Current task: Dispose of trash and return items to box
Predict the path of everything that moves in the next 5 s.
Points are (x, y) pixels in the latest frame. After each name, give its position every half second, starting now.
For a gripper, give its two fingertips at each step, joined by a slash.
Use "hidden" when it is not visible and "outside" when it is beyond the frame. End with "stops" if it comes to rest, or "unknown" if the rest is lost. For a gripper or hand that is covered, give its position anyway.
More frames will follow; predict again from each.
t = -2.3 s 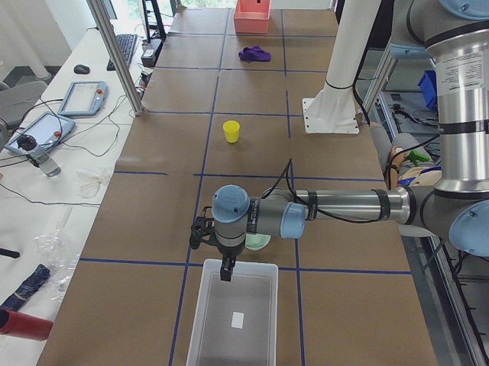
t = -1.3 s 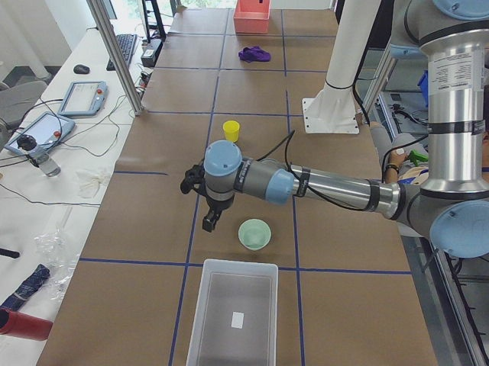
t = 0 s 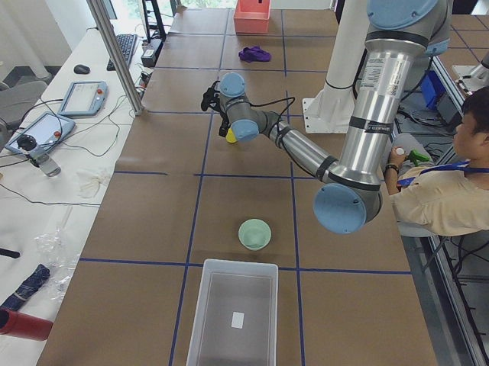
yellow cup: (231, 131) (231, 131) (231, 131) (231, 131) (231, 132) (230, 146) (226, 179) (222, 212) hidden hidden hidden
robot's left gripper: (224, 135)/(232, 117) (226, 135)/(232, 119) (227, 139)/(233, 124) (229, 141)/(235, 127) (229, 144)/(234, 133) (231, 133)/(231, 132) (224, 136)/(224, 136) (211, 192)/(211, 192) (230, 258)/(230, 258) (238, 285)/(238, 284) (235, 304)/(235, 303)

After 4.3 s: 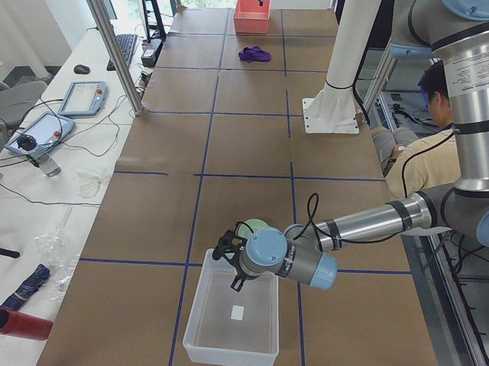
yellow cup: hidden hidden (239, 286) hidden (232, 297) (232, 317) (248, 327) (260, 332) stops
robot's left gripper: (240, 276)/(240, 275) (235, 296)/(235, 295) (237, 306)/(237, 305) (233, 290)/(233, 288) (219, 288)/(224, 276) (208, 240)/(212, 227) (207, 190)/(211, 175) (209, 174)/(215, 158) (210, 170)/(215, 154) stops
robot's right gripper: (261, 8)/(260, 4) (262, 8)/(261, 5) (262, 9)/(261, 5) (261, 9)/(261, 5) (261, 9)/(260, 5) (260, 12)/(260, 9) (253, 21)/(255, 18) (246, 41)/(247, 35) (248, 55)/(248, 49) (252, 53)/(251, 51) (252, 43)/(252, 42)

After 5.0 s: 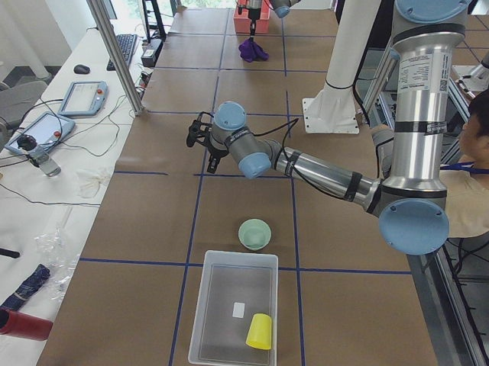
pale green bowl: (254, 234) (254, 234) (254, 234) (254, 234) (254, 234) (254, 234) (254, 234) (254, 234) (253, 232) (246, 230) (230, 253)
purple cloth: (252, 50) (250, 27) (248, 3) (252, 10) (256, 16) stops
robot's left gripper: (211, 170)/(216, 154) (211, 170)/(216, 155) (211, 172)/(216, 157) (217, 188)/(223, 173) (229, 216)/(236, 202) (241, 224)/(248, 209) (245, 229)/(251, 214) (249, 231)/(255, 216) (254, 226)/(257, 218) (249, 215)/(250, 214) (225, 223)/(225, 222)
robot's right gripper: (252, 43)/(252, 42) (247, 13)/(247, 13) outside outside outside outside outside stops

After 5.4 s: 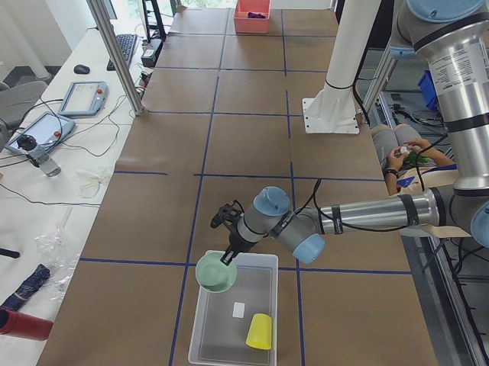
pale green bowl: (215, 272) (223, 277) (231, 281) stops
robot's left gripper: (223, 262)/(224, 261) (234, 275)/(234, 274) (225, 269)/(231, 261) (220, 222)/(226, 212) (214, 205)/(220, 195) (193, 207)/(205, 192) (203, 238)/(217, 216) (198, 237)/(214, 216) (206, 244)/(219, 221) (210, 249)/(221, 224) (209, 248)/(220, 224)
robot's right gripper: outside outside outside outside outside (246, 6)/(246, 2) (246, 11)/(246, 7) stops

